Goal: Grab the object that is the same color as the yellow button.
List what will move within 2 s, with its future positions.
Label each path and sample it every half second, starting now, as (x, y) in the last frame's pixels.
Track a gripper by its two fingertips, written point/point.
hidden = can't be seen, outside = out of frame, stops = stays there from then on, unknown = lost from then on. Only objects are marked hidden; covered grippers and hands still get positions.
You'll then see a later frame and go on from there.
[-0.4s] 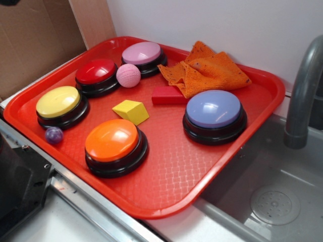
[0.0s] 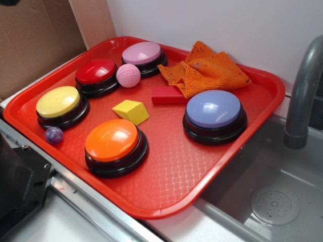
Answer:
robot's right gripper: outside/(16, 4) (35, 43)/(77, 36) (88, 82)/(131, 70) (111, 112)/(150, 100) (120, 119)/(152, 108)

